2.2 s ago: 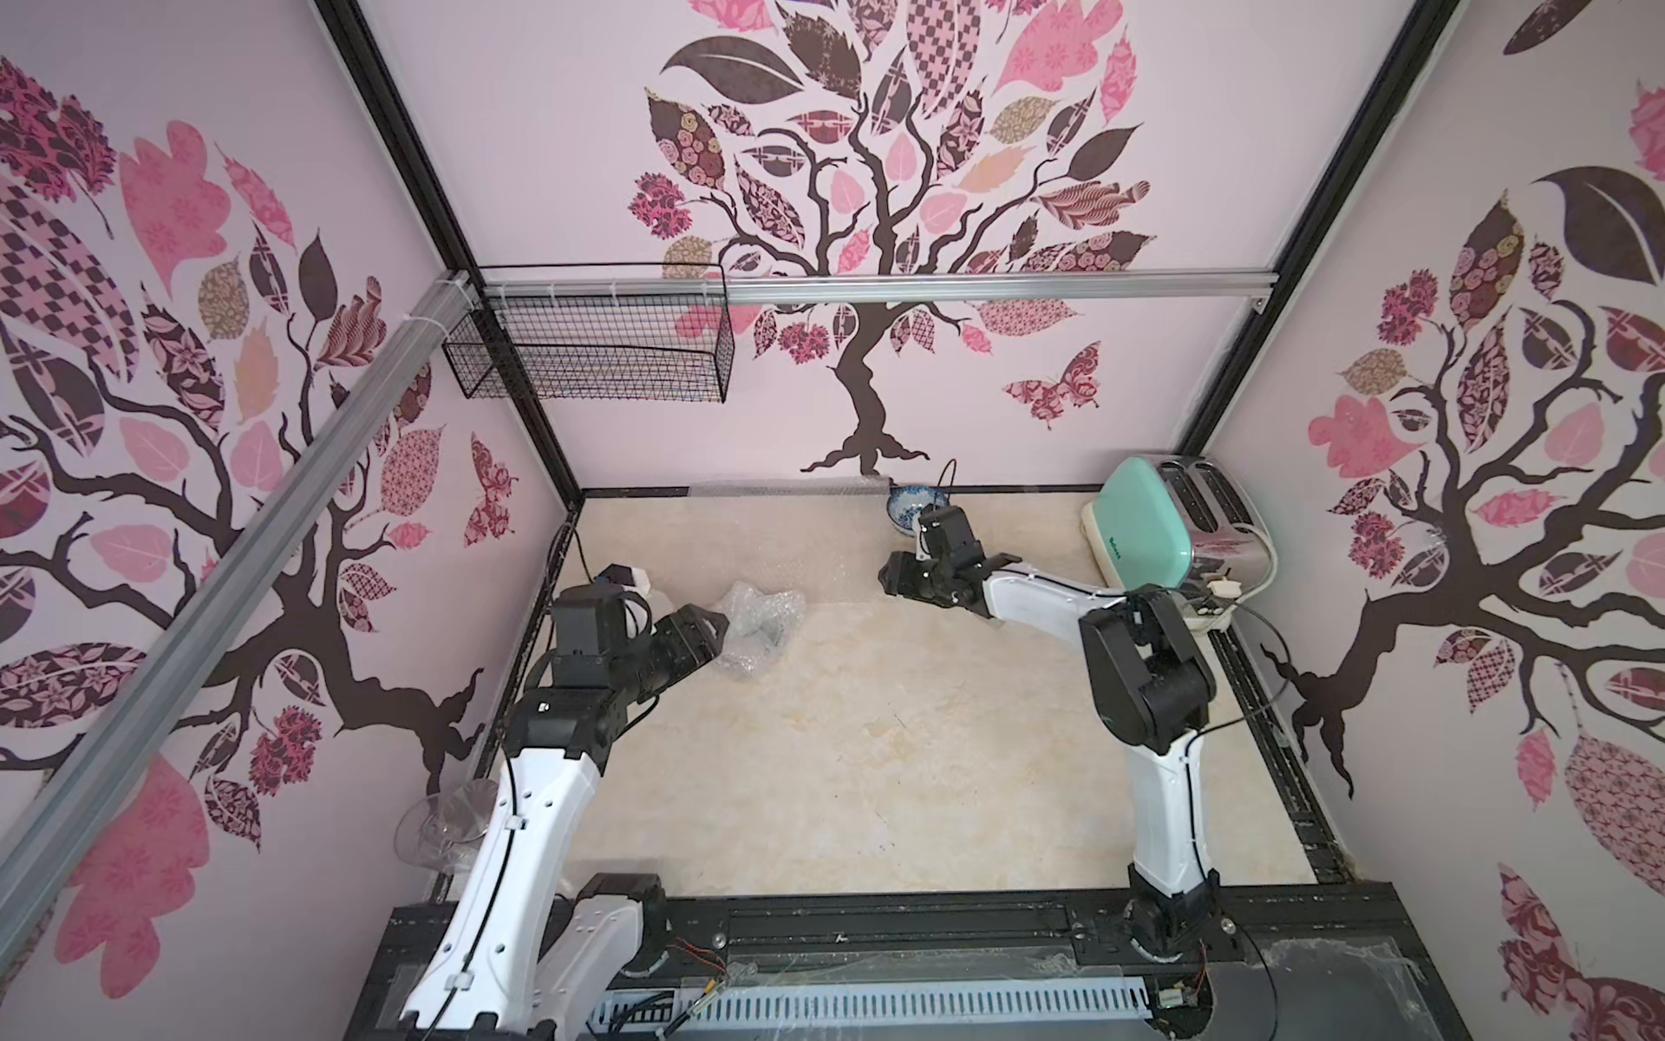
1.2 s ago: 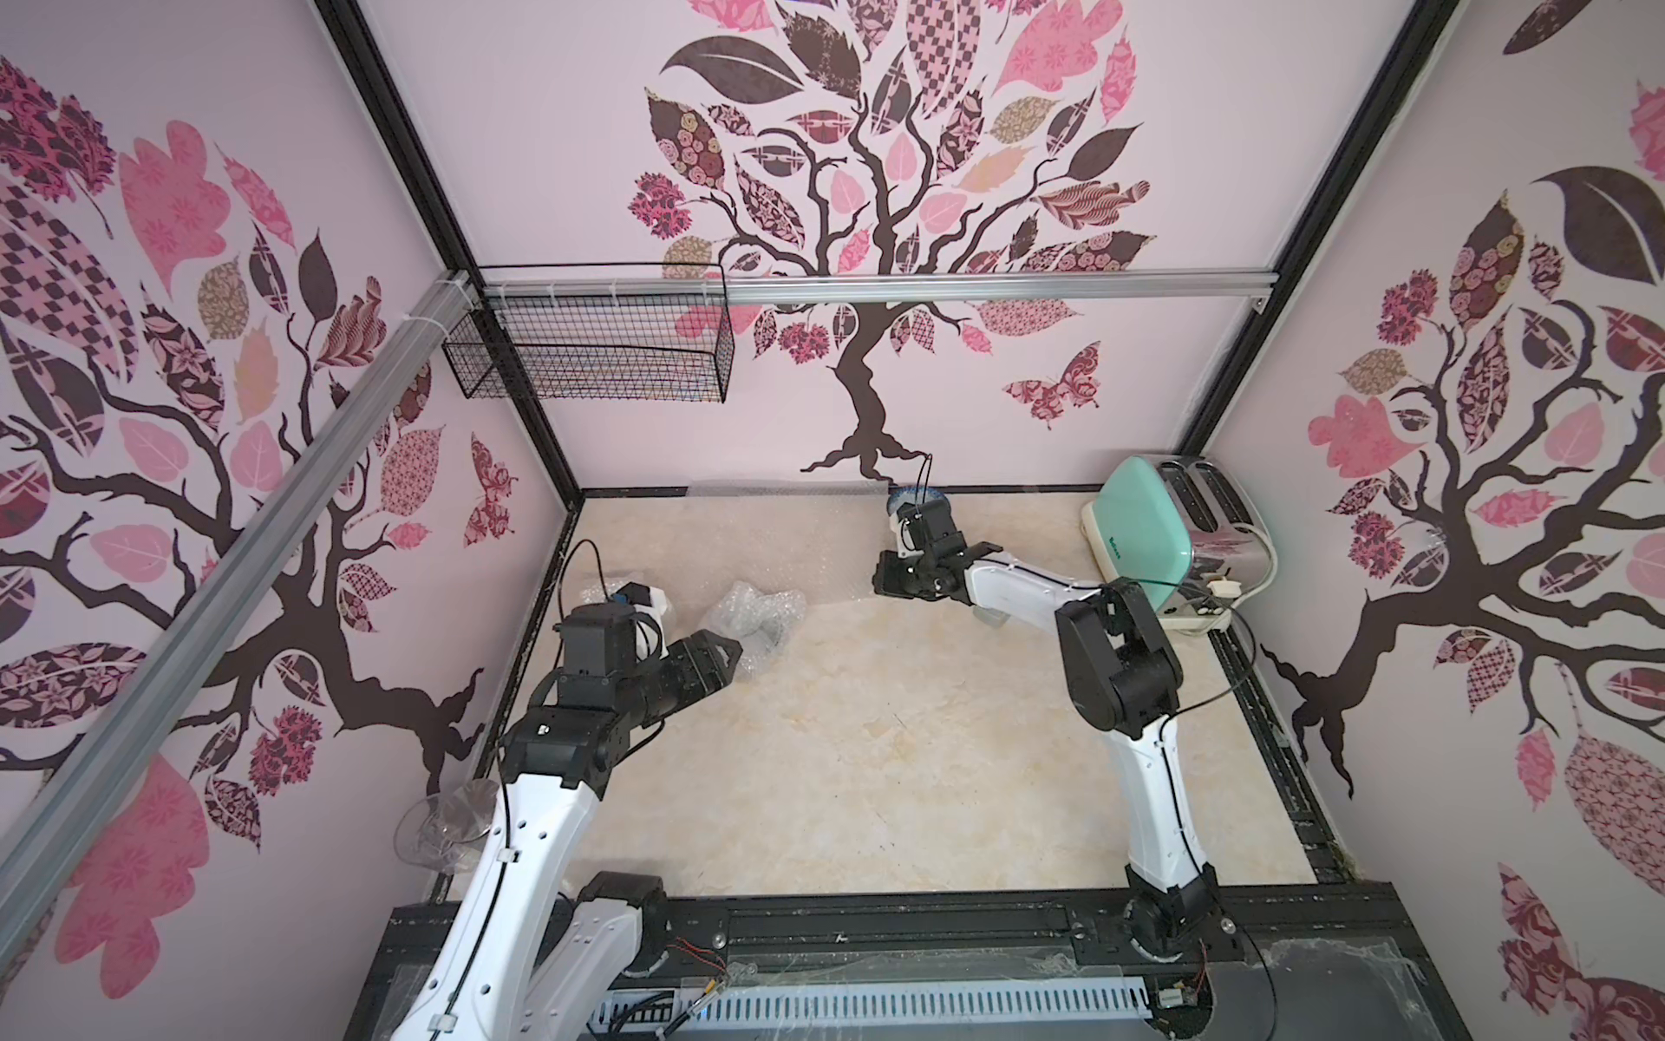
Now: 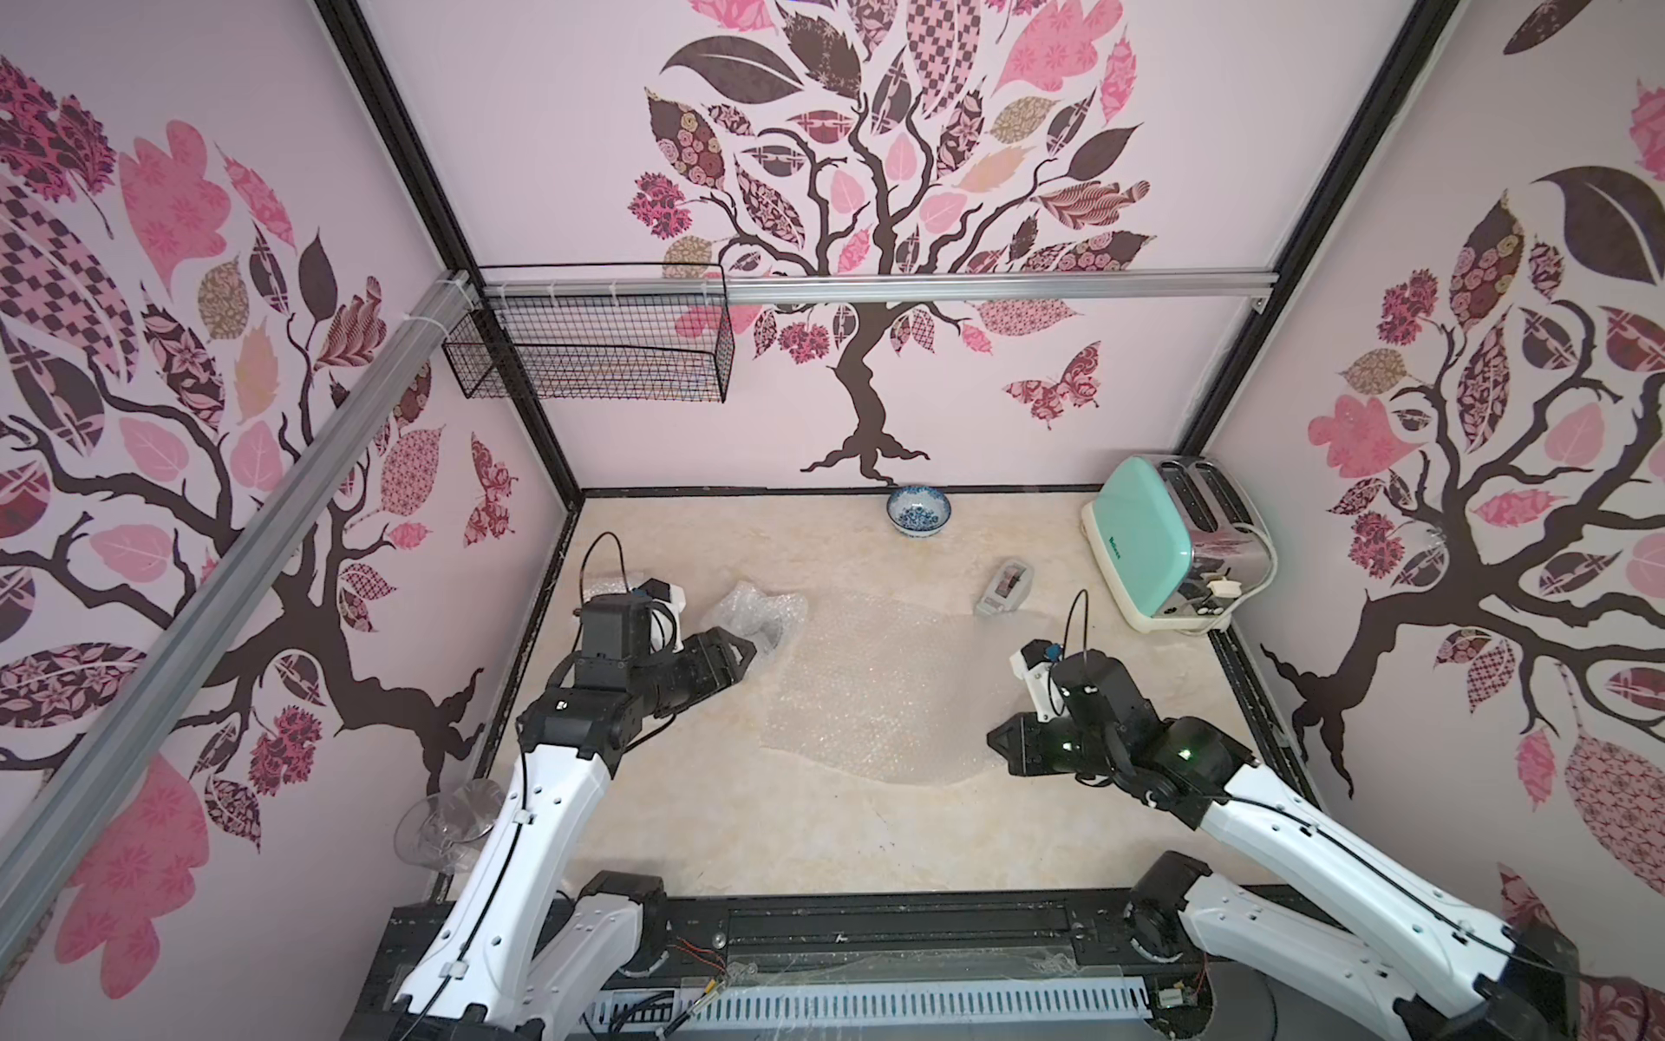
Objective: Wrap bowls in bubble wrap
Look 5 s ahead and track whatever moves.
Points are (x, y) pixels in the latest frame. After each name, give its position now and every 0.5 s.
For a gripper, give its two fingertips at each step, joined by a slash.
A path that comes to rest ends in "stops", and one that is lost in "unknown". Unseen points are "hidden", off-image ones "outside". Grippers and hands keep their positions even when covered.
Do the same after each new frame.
blue patterned bowl: (918, 510) (918, 510) (918, 510) (918, 510) (918, 510) (918, 510) (921, 510) (915, 506) (908, 508) (924, 544) (882, 718)
bubble wrap sheet: (903, 690) (897, 715) (904, 715) (909, 718) (893, 735) stops
robot's left gripper: (719, 669)/(754, 650) (807, 696)/(840, 688) (809, 728)/(841, 723) (787, 751)/(815, 744) (765, 761)/(799, 750) (756, 713)/(793, 702) (753, 716)/(792, 704) (753, 720)/(791, 708) (754, 722)/(792, 711) (739, 728)/(780, 715) (712, 750)/(754, 729)
robot's right gripper: (988, 738)/(988, 738) (992, 780)/(992, 780) (999, 757)/(1018, 758) (998, 713)/(1020, 715) (950, 658)/(973, 661) (958, 514)/(976, 525) (935, 527)/(945, 533) (927, 518)/(940, 526) (926, 511)/(927, 512) (953, 529)/(955, 530) (912, 714)/(914, 715)

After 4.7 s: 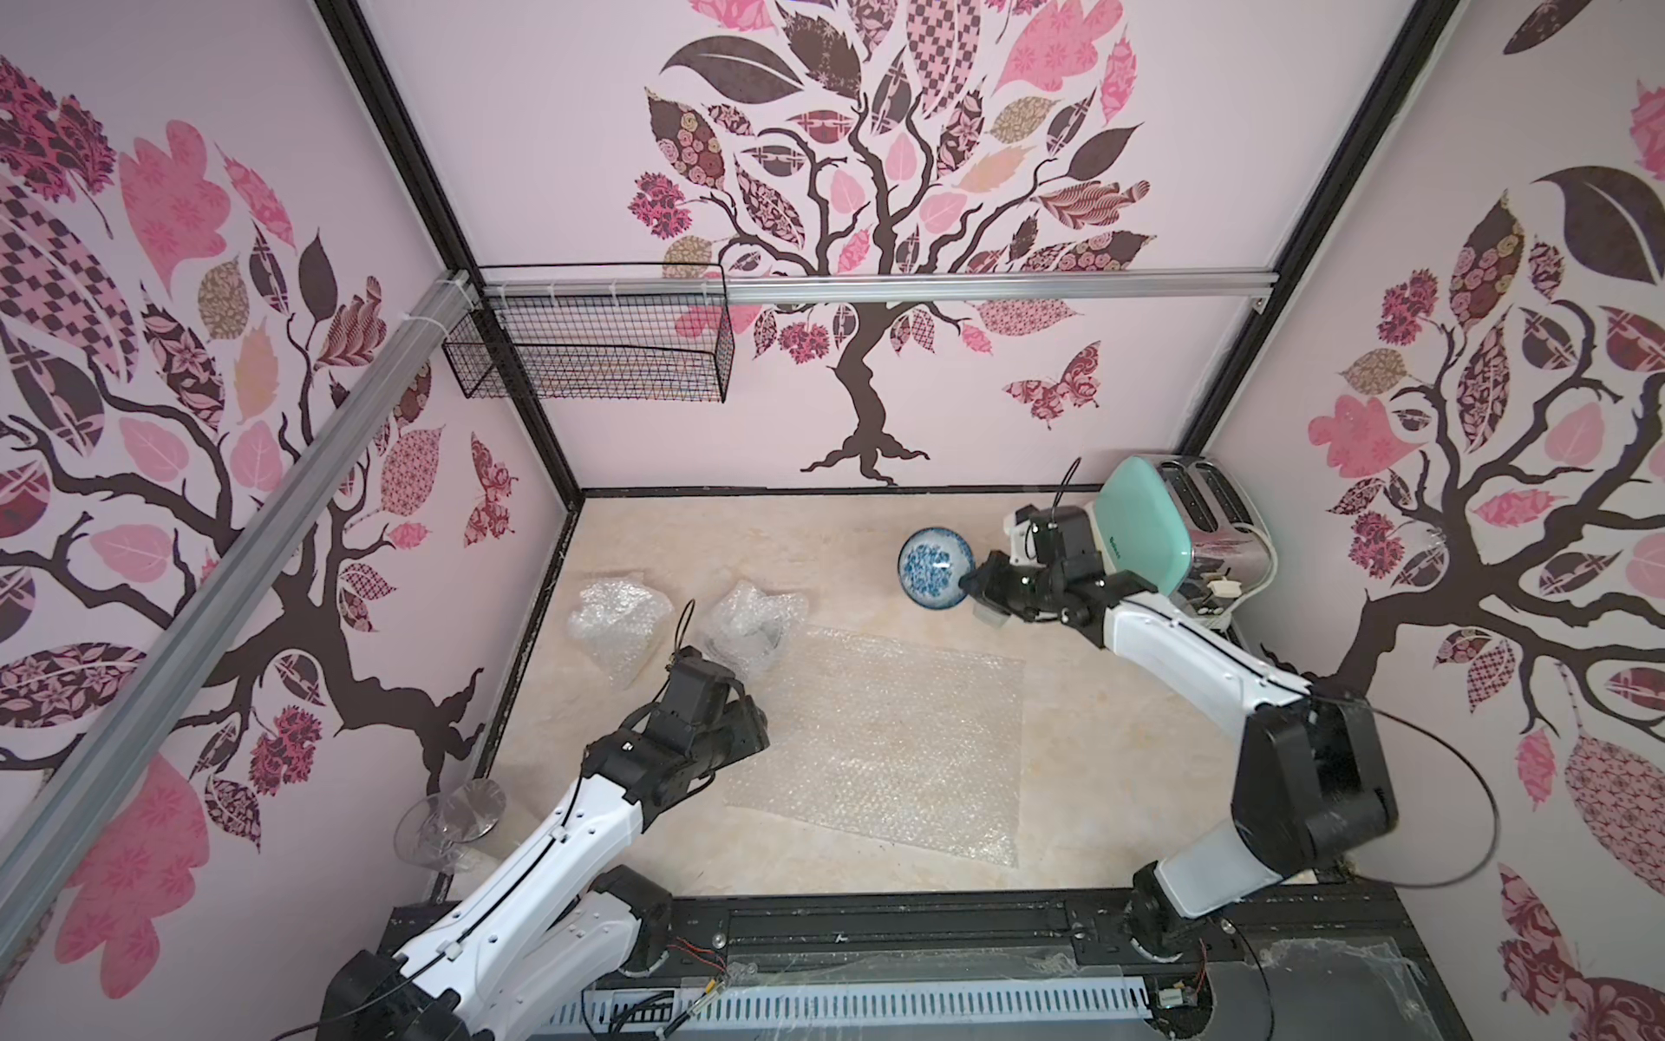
blue patterned bowl: (937, 567) (883, 720) stops
bubble wrap sheet: (890, 739) (889, 738) (887, 737) (887, 737) (892, 737) (906, 737) (921, 737) stops
robot's left gripper: (723, 736)/(764, 719) (701, 759)/(757, 726) (705, 773)/(760, 738) (714, 786)/(768, 751) (750, 773)/(777, 755) (808, 721)/(810, 720) (876, 715)/(878, 715) (890, 716)/(898, 715) (887, 701)/(921, 700) (880, 693)/(914, 692) (760, 727)/(802, 702)
robot's right gripper: (961, 580)/(963, 581) (915, 727)/(917, 727) (913, 720)/(915, 720) (909, 712)/(913, 712) (903, 679)/(931, 677) (933, 685)/(961, 684) (928, 687)/(954, 686) (929, 703)/(954, 697) (918, 723)/(946, 711) (898, 715)/(932, 703) (898, 711)/(928, 702)

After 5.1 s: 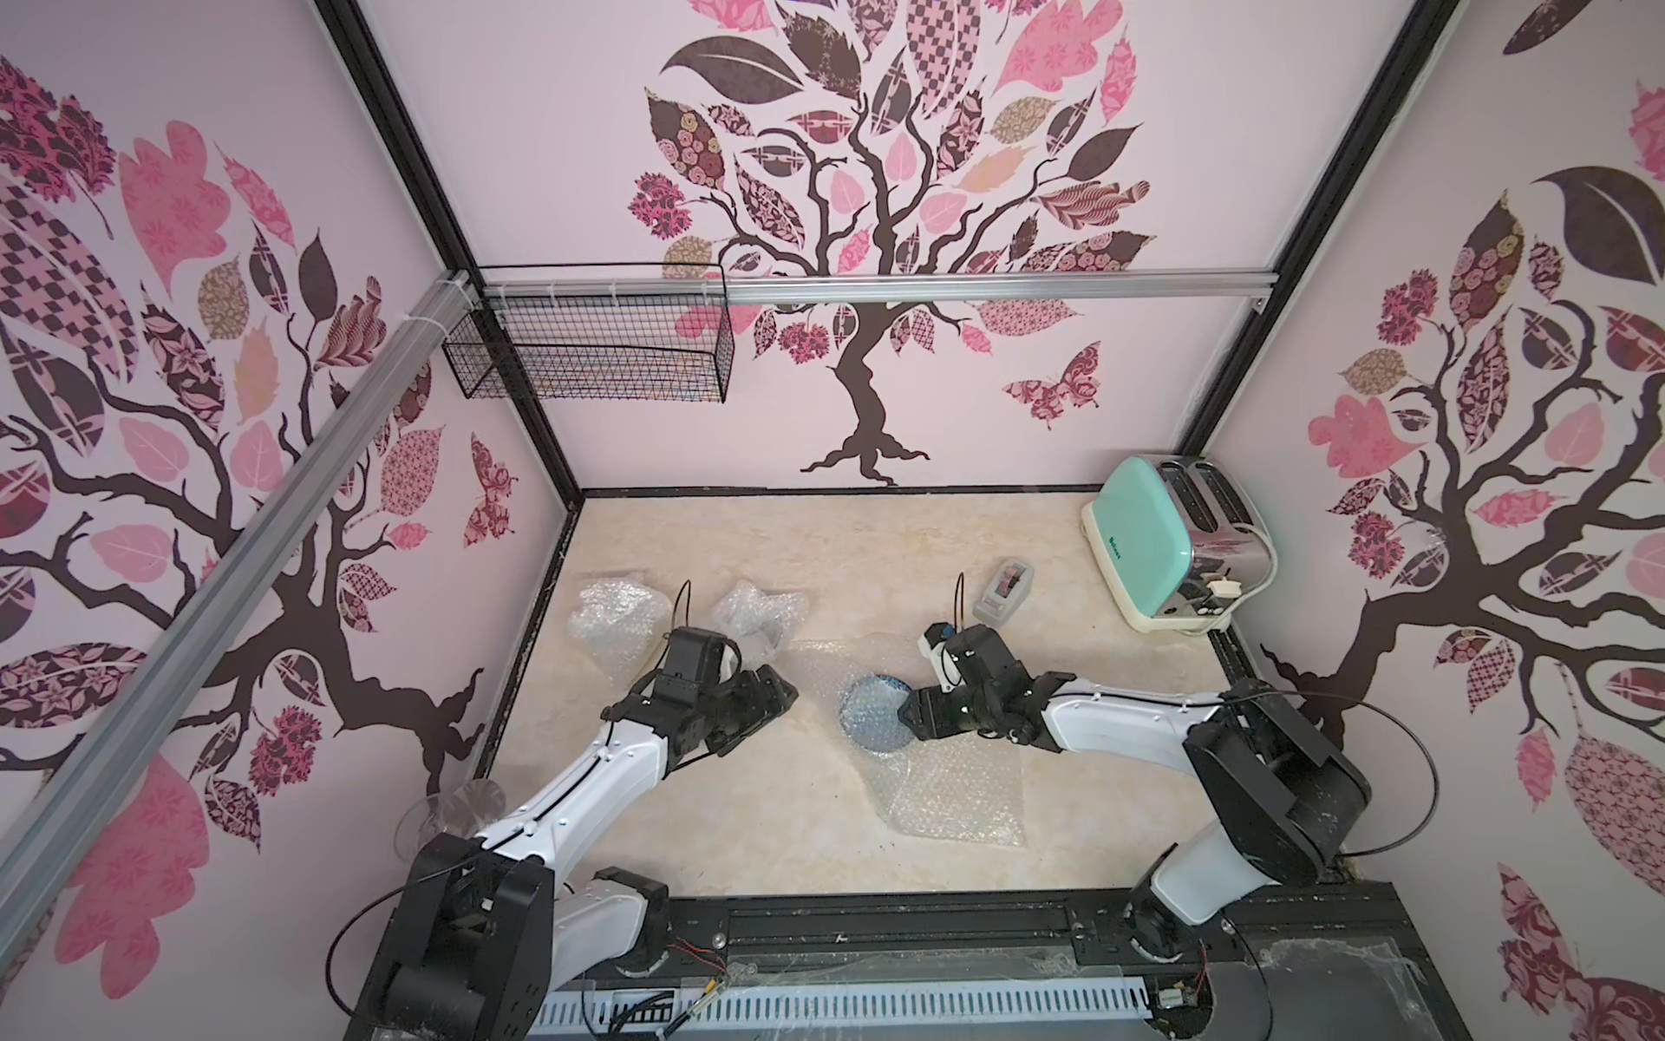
robot's left gripper: (757, 723)/(797, 695) (791, 708)/(827, 679) (812, 682)/(831, 669) (820, 655)/(833, 649) (792, 660)/(826, 642) (822, 635)/(838, 626) (839, 609)/(844, 607) (880, 685)/(883, 685) (882, 736)/(884, 736) stops

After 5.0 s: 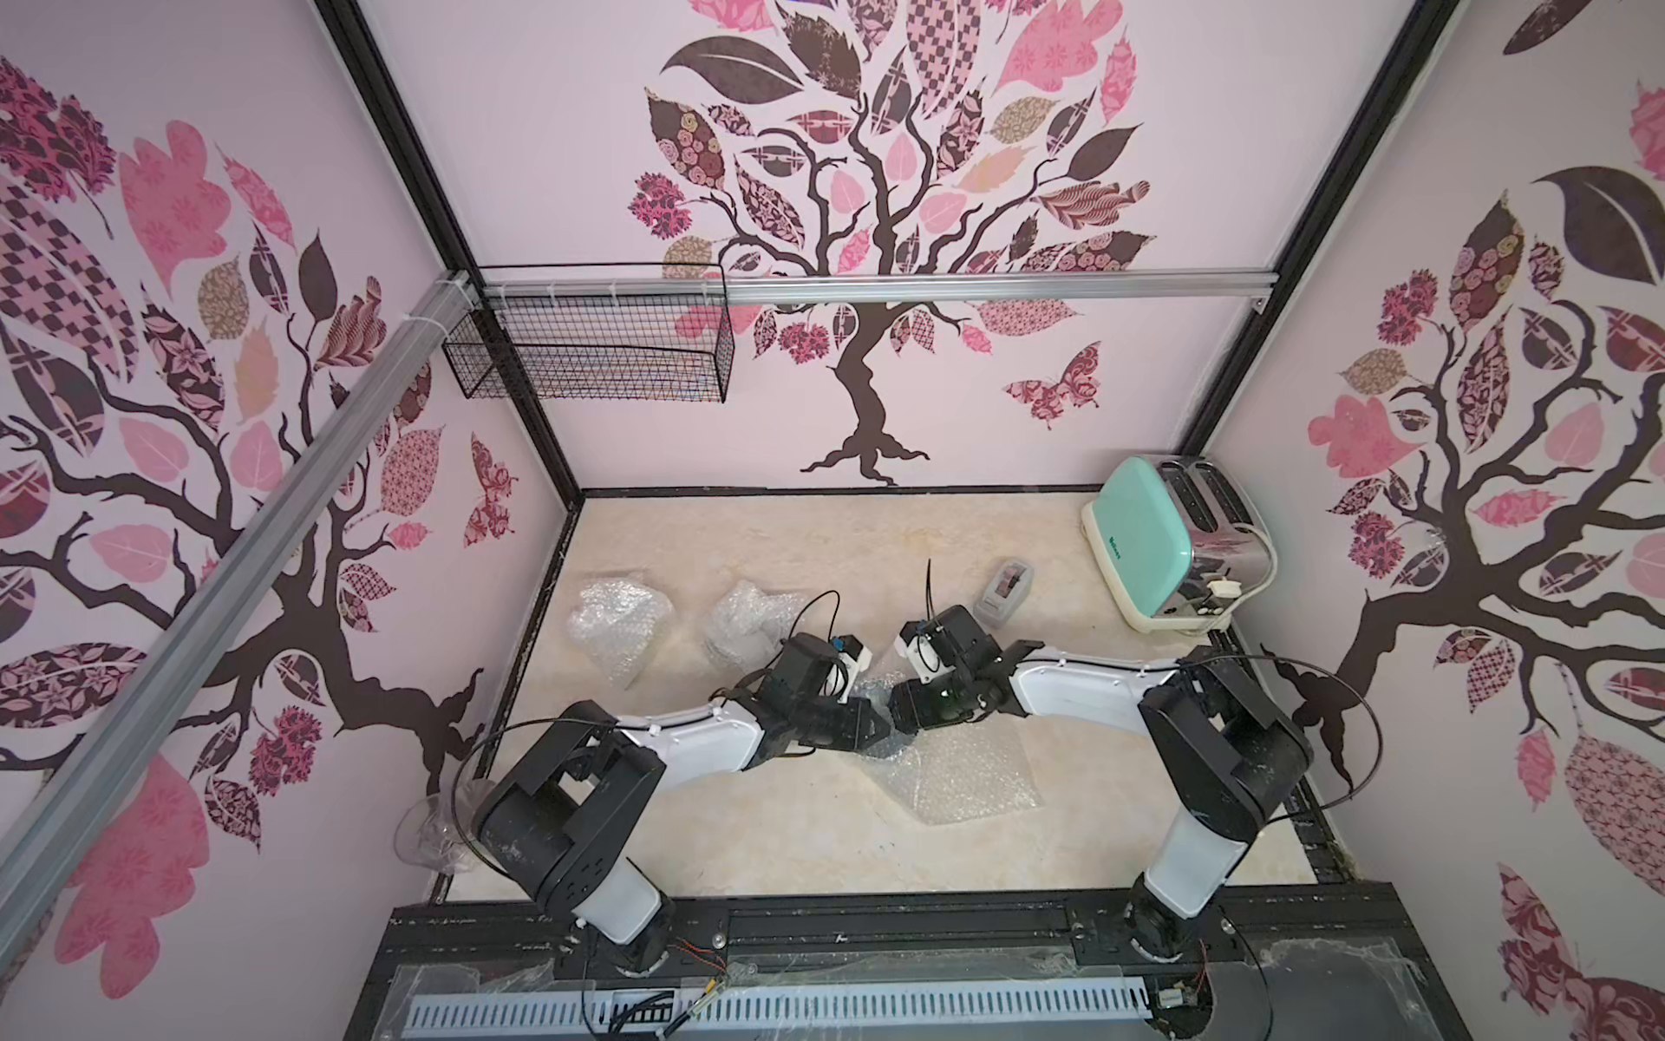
robot's left gripper: (883, 731)/(889, 732) (805, 707)/(845, 695) (834, 735)/(873, 720) (852, 734)/(883, 724) (836, 730)/(860, 724) (831, 728)/(850, 725) (833, 727)/(850, 725) (834, 725)/(850, 723) (837, 723)/(850, 722) (837, 723)/(852, 721) (806, 729)/(838, 721)
robot's right gripper: (882, 716)/(906, 710) (885, 714)/(908, 708) (885, 714)/(908, 708) (889, 708)/(916, 700) (961, 632)/(1014, 635) (979, 632)/(1018, 644) (962, 643)/(988, 652) (955, 641)/(958, 642) (887, 720)/(887, 720) (867, 742)/(868, 742) (868, 741)/(869, 740)

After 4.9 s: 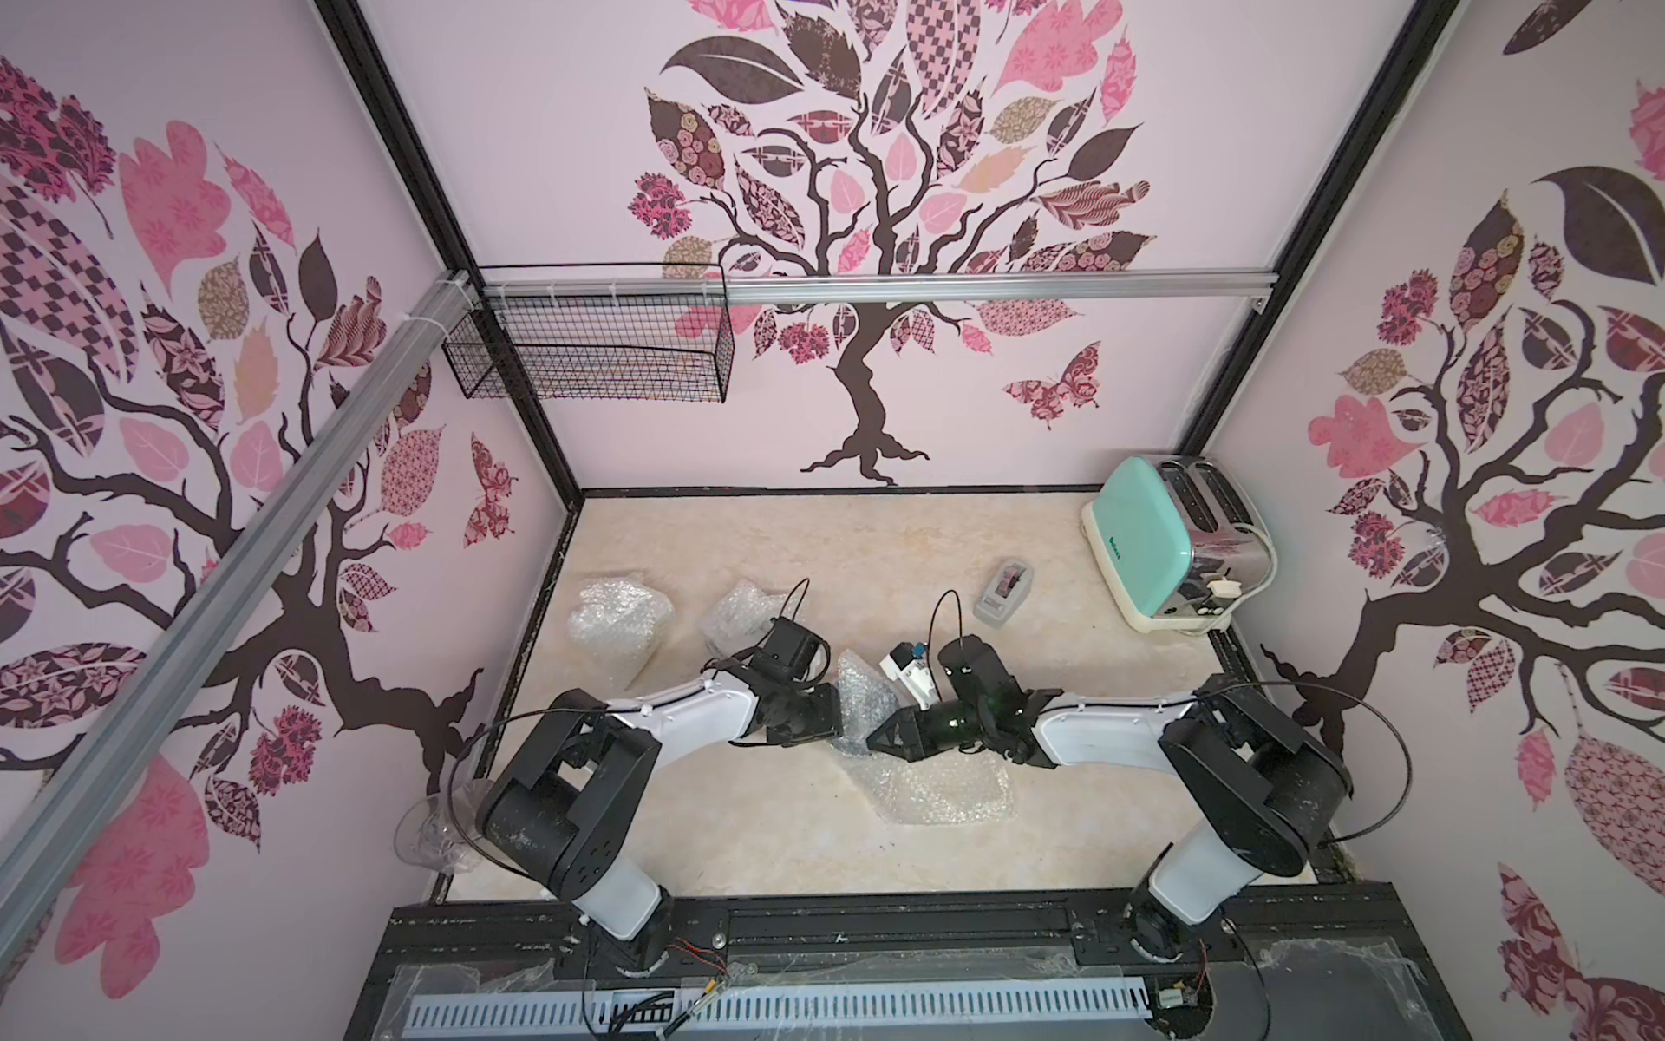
bubble wrap sheet: (911, 750) (903, 745) (905, 744) (910, 749) (915, 745) (912, 746) (907, 747) (898, 730) (876, 708) (870, 707) (864, 703)
robot's left gripper: (819, 730)/(846, 724) (785, 722)/(828, 707) (818, 721)/(860, 703) (830, 721)/(867, 708) (832, 714)/(848, 710) (834, 709)/(847, 707) (834, 708)/(846, 707) (836, 707)/(847, 706) (839, 707)/(850, 706) (839, 708)/(850, 707) (797, 700)/(833, 692)
robot's right gripper: (867, 740)/(868, 740) (869, 743)/(870, 742) (870, 745)/(871, 744) (868, 741)/(870, 741) (871, 729)/(885, 721) (931, 719)/(973, 703) (961, 795)/(991, 791) (964, 779)/(966, 779) (879, 679)/(880, 678) (849, 687)/(850, 687) (844, 686)/(845, 686)

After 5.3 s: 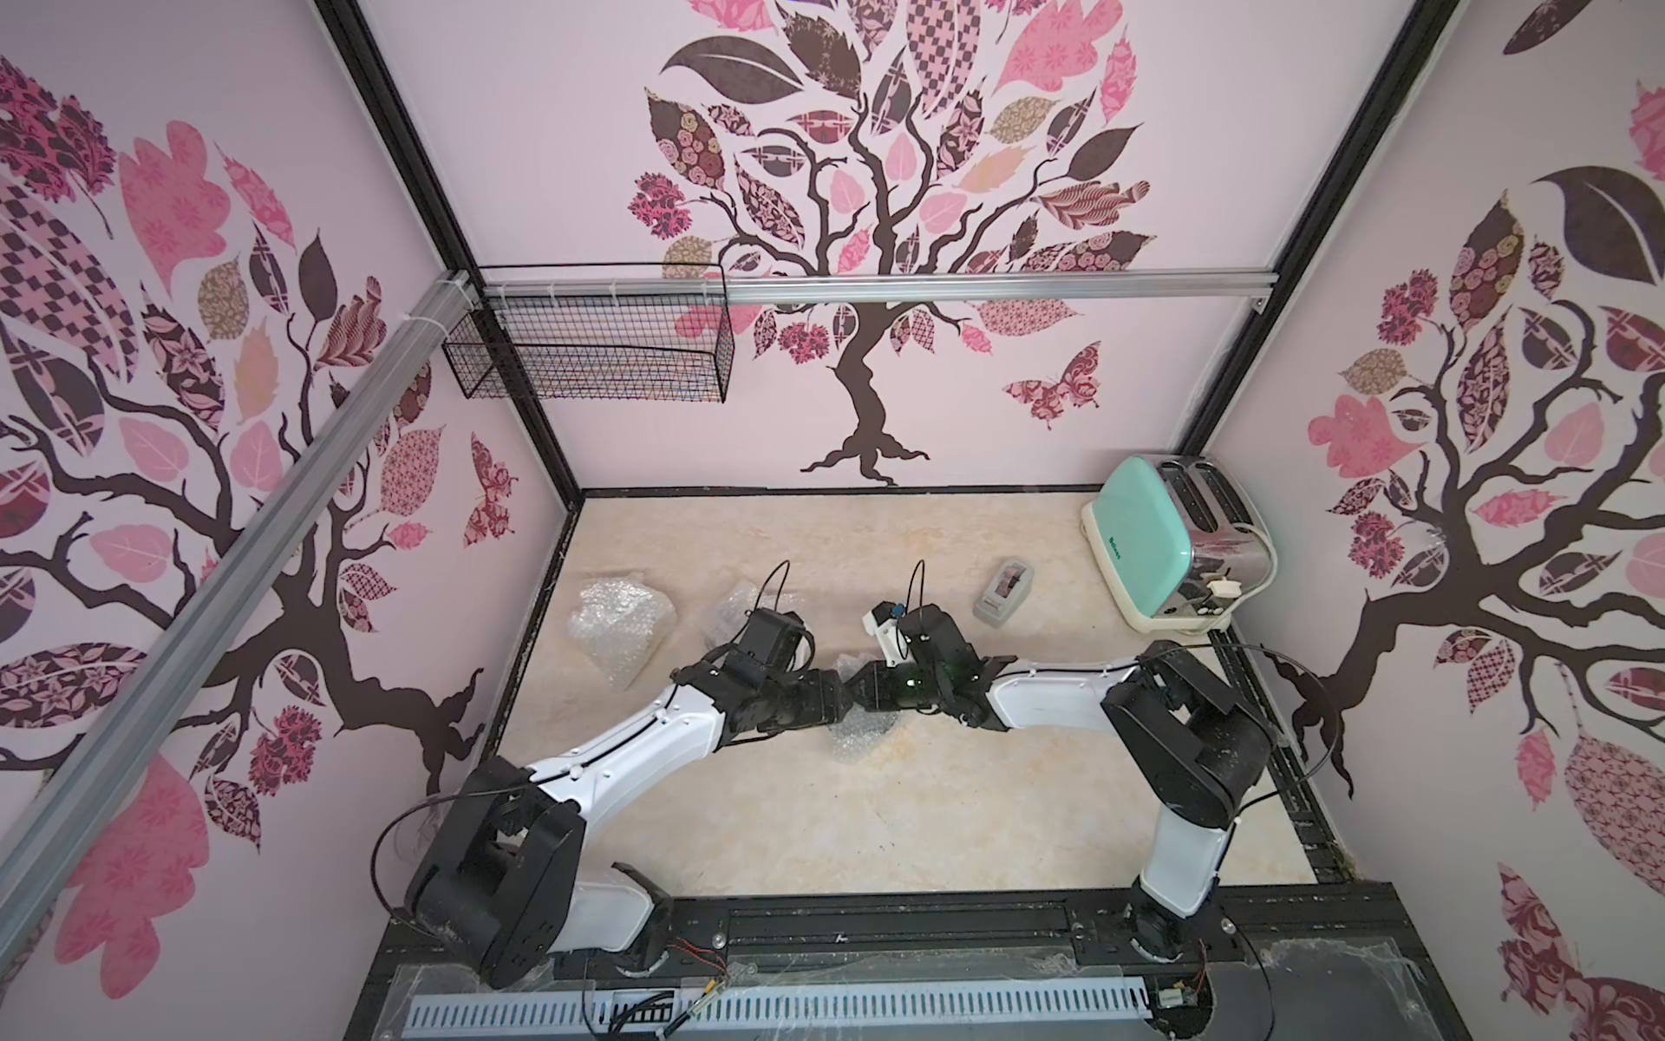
robot's right gripper: (842, 685)/(844, 685) (836, 684)/(848, 682) (862, 644)/(880, 643) (875, 676)/(909, 664) (849, 683)/(881, 671) (845, 684)/(878, 678) (849, 686)/(882, 682) (873, 683)/(907, 679) (870, 657)/(904, 653) (863, 657)/(896, 655) (863, 663)/(893, 662)

